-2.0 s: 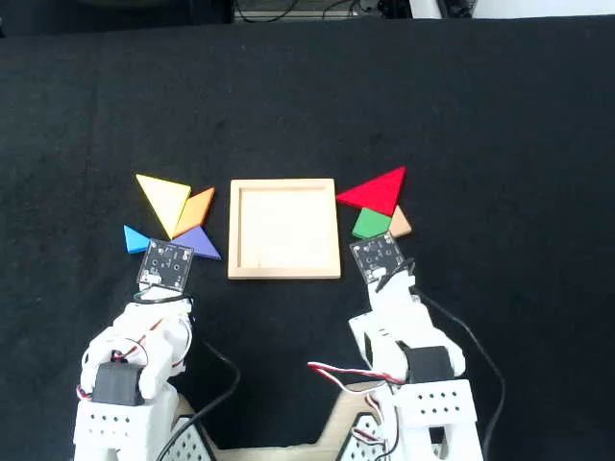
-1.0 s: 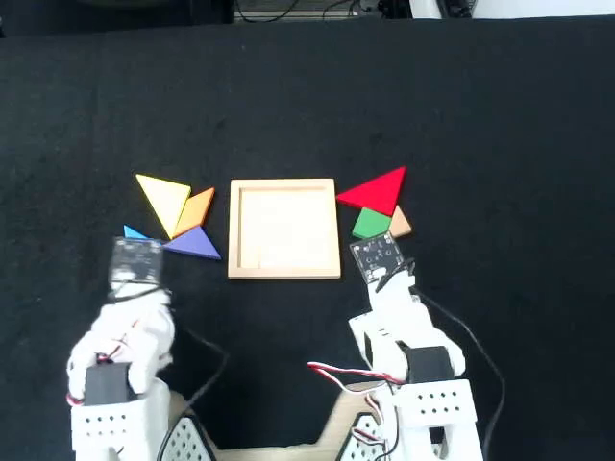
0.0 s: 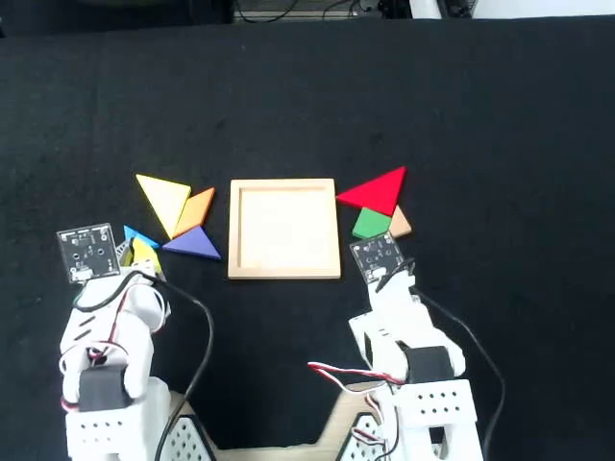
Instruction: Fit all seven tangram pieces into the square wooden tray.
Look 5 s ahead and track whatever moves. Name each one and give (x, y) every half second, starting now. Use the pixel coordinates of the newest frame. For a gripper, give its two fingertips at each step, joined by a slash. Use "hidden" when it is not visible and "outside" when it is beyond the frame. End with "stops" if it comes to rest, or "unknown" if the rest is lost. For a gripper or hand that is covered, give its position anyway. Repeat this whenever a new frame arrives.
left gripper: (135, 237)/(130, 239) (129, 230)/(123, 232) (133, 221)/(126, 223) (146, 224)/(139, 225) (152, 235)/(144, 236) (155, 244)/(146, 244) (148, 242)/(139, 242) (142, 240)/(133, 241) (138, 239)/(129, 240) (139, 239)/(129, 240) (144, 238)/(130, 240)

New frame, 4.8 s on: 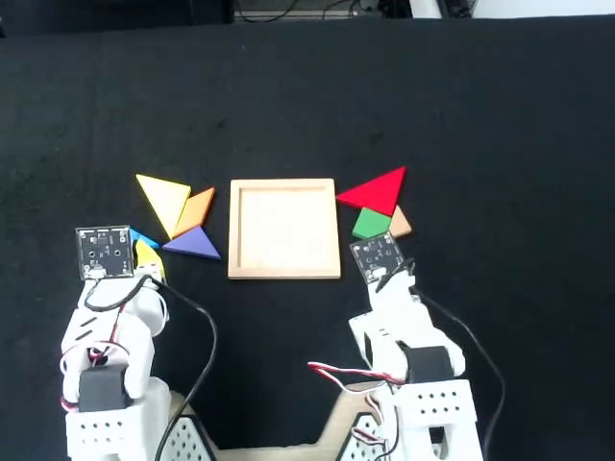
left gripper: (139, 239)/(130, 240) (151, 235)/(131, 240) (154, 234)/(132, 240) (155, 234)/(133, 240) (155, 234)/(133, 240) (154, 230)/(135, 237) (170, 249)/(149, 251) (185, 229)/(160, 229) (189, 215)/(163, 215) (181, 211)/(155, 211) (181, 211)/(155, 211)
right gripper: (370, 279)/(379, 276) (368, 279)/(376, 276) (368, 272)/(376, 269) (407, 231)/(416, 229) (437, 189)/(446, 189) (453, 174)/(464, 172) (389, 193)/(402, 173) (392, 199)/(401, 171) (388, 206)/(394, 172) (377, 212)/(381, 176) (384, 213)/(386, 175)

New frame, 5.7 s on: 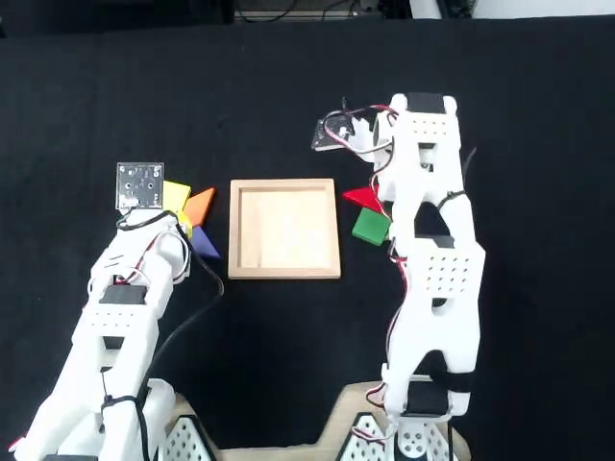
large red triangle: (385, 192) (386, 194) (386, 190) (385, 188) (384, 188) (383, 193) (382, 188) (392, 127) (371, 171) (327, 212) (315, 224)
green square: (371, 226) (371, 228) (371, 228) (371, 228) (372, 227) (378, 223) (379, 223) (384, 222) stops
left gripper: (181, 211)/(155, 211) (181, 211)/(155, 211) (182, 211)/(156, 211) (184, 211)/(158, 211) (184, 211)/(158, 211) (184, 211)/(158, 211) (186, 212)/(160, 212) (186, 212)/(160, 212) (186, 213)/(160, 213) (140, 194)/(114, 197) (140, 198)/(113, 202)
right gripper: (393, 213)/(394, 175) (400, 213)/(400, 174) (396, 211)/(397, 173) (393, 211)/(394, 173) (391, 211)/(391, 176) (387, 209)/(388, 184) (388, 194)/(389, 179) (399, 135)/(400, 121) (380, 180)/(382, 166) (337, 220)/(336, 206) (324, 232)/(322, 217)

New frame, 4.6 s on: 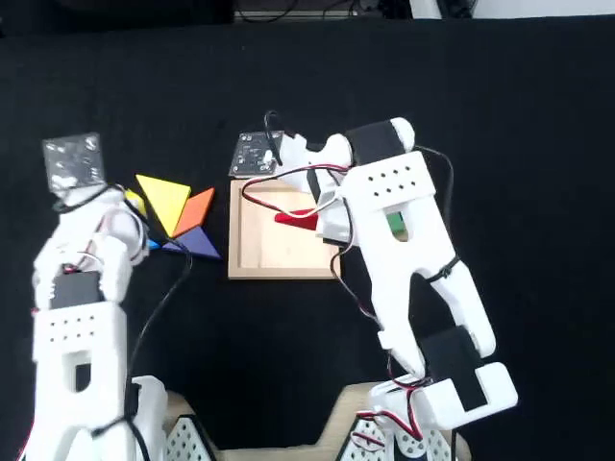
large red triangle: (318, 219) (314, 225) (310, 231) (310, 239) (299, 247) (286, 250) (283, 251) (283, 249) (284, 248) (283, 251) (282, 253)
left gripper: (129, 189)/(102, 193) (142, 200)/(116, 204) (156, 211)/(131, 215) (148, 211)/(133, 215) (141, 210)/(132, 213) stops
right gripper: (328, 227)/(326, 212) (323, 233)/(321, 218) (318, 239)/(316, 224) (317, 248)/(315, 234) (306, 256)/(304, 241) (293, 259)/(291, 244) (288, 259)/(285, 237) (285, 241)/(282, 214) (287, 223)/(283, 198) (293, 227)/(289, 206) (294, 215)/(292, 194)

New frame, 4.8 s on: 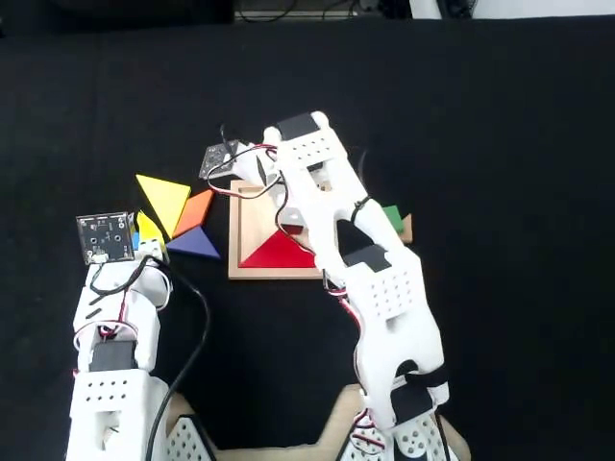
purple triangle: (194, 244) (194, 244) (194, 244) (194, 244) (194, 244) (194, 244) (194, 244) (194, 244) (194, 244) (194, 244) (201, 258)
left gripper: (140, 210)/(132, 213) (147, 215)/(138, 217) (157, 215)/(137, 219) (170, 207)/(131, 216) (176, 197)/(133, 214) (182, 187)/(135, 212) (188, 183)/(140, 210) (196, 186)/(148, 210) (197, 187)/(148, 207) (197, 192)/(148, 206) (179, 184)/(133, 193)
right gripper: (292, 231)/(288, 209) (296, 191)/(298, 172) (324, 183)/(331, 168) (360, 212)/(371, 200) (358, 221)/(370, 211) (355, 230)/(368, 221) (352, 236)/(366, 228) stops

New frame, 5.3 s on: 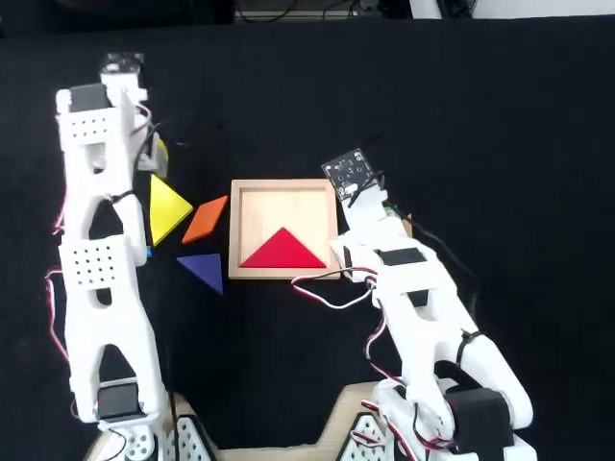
left gripper: (165, 177)/(121, 184) (192, 201)/(140, 201) (184, 209)/(135, 212) (176, 218)/(131, 224) (182, 214)/(135, 219) (189, 210)/(140, 214) (195, 206)/(145, 208) (195, 204)/(144, 207) stops

